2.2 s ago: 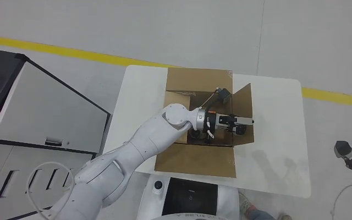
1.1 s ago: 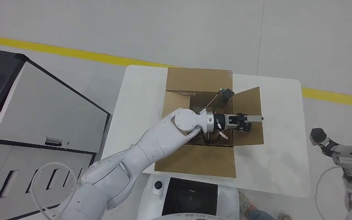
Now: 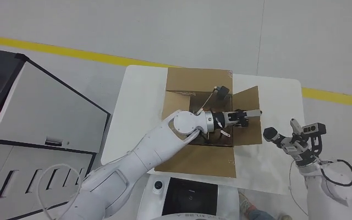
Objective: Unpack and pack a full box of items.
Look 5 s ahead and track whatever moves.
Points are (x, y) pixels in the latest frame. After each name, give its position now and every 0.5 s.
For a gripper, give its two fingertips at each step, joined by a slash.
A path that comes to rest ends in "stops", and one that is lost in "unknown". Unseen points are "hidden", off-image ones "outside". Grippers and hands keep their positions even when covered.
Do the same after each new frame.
robot's left gripper: (247, 119)/(262, 111) (241, 124)/(255, 116) (248, 131)/(263, 121) (241, 111)/(252, 101) (230, 106)/(237, 96) (209, 93)/(202, 87) (186, 95)/(177, 92) (192, 101)/(184, 99) (150, 79)/(133, 78) (156, 90)/(138, 87) (152, 92)/(136, 88)
robot's right gripper: (295, 119)/(265, 129) (307, 117)/(267, 126) (298, 117)/(264, 127) (274, 120)/(253, 133) (253, 117)/(238, 131) (266, 112)/(246, 124) (257, 96)/(235, 106) (246, 94)/(227, 106) (191, 109)/(194, 119) (182, 115)/(191, 125) (176, 115)/(187, 124)

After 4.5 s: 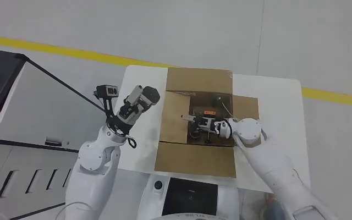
robot's left gripper: (156, 90)/(138, 87) (152, 92)/(136, 88) (154, 88)/(138, 86) (145, 87)/(126, 84) (132, 82)/(105, 84) (136, 81)/(113, 83) (152, 89)/(149, 89) (166, 99)/(171, 102) (162, 101)/(175, 105) (163, 104)/(176, 106) (158, 101)/(174, 104)
robot's right gripper: (182, 115)/(191, 125) (176, 115)/(187, 124) (180, 113)/(181, 122) (169, 112)/(171, 118) (157, 113)/(161, 118) (150, 119)/(156, 123) (154, 121)/(159, 124) (155, 125)/(160, 128) stops

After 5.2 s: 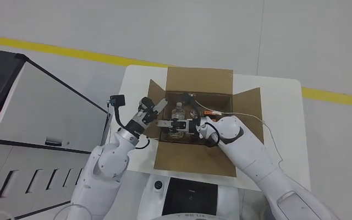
robot's left gripper: (150, 100)/(167, 100) (147, 103)/(168, 103) (146, 103)/(172, 106) (152, 105)/(177, 111) (149, 104)/(176, 109) (139, 106)/(168, 109) (141, 107)/(169, 109) (132, 101)/(160, 102) (127, 101)/(153, 99) stops
robot's right gripper: (157, 123)/(162, 126) (190, 111)/(190, 114) (236, 109)/(232, 113) (249, 111)/(245, 116) (254, 108)/(251, 114) (243, 107)/(244, 117) (236, 106)/(238, 116) (231, 99)/(239, 99) (190, 91)/(209, 102) (190, 91)/(209, 101) (169, 103)/(195, 111)

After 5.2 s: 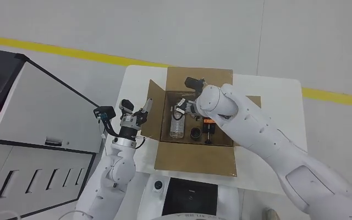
robot's right gripper: (169, 108)/(197, 115) (169, 109)/(197, 116) (173, 116)/(188, 117) (167, 121)/(189, 120) (168, 120)/(190, 120) (171, 123)/(189, 123) (171, 123)/(187, 123) (167, 118)/(183, 118) (170, 120)/(181, 121) stops

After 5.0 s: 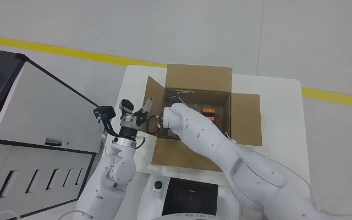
clear plastic water bottle: (175, 119) (177, 119) (174, 118) (174, 118) (175, 118) (176, 118) (176, 117) (175, 115) (175, 111) (180, 105) (201, 97)
robot's right gripper: (168, 121)/(181, 121) (163, 120)/(189, 121) (160, 117)/(187, 118) (163, 119)/(190, 121) (164, 119)/(191, 121) (168, 121)/(185, 123) (169, 120)/(184, 121) (165, 117)/(181, 118) (164, 112)/(180, 114) (167, 104)/(185, 106) (186, 100)/(207, 101)

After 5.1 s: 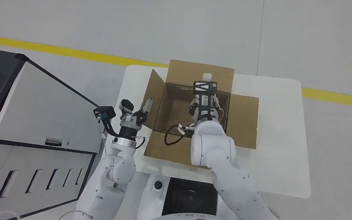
clear plastic water bottle: (206, 96) (219, 97) (219, 97) (219, 97) (234, 82) (283, 71) (313, 66) (316, 71) (310, 82) (297, 96) (293, 99)
robot's right gripper: (191, 100)/(213, 101) (204, 102)/(227, 103) (204, 102)/(227, 103) (204, 102)/(227, 103) (216, 83)/(241, 85) (286, 60)/(316, 63) (286, 62)/(315, 65) (298, 69)/(322, 72) (292, 76)/(315, 79) (284, 91)/(303, 94) (277, 95)/(296, 98)

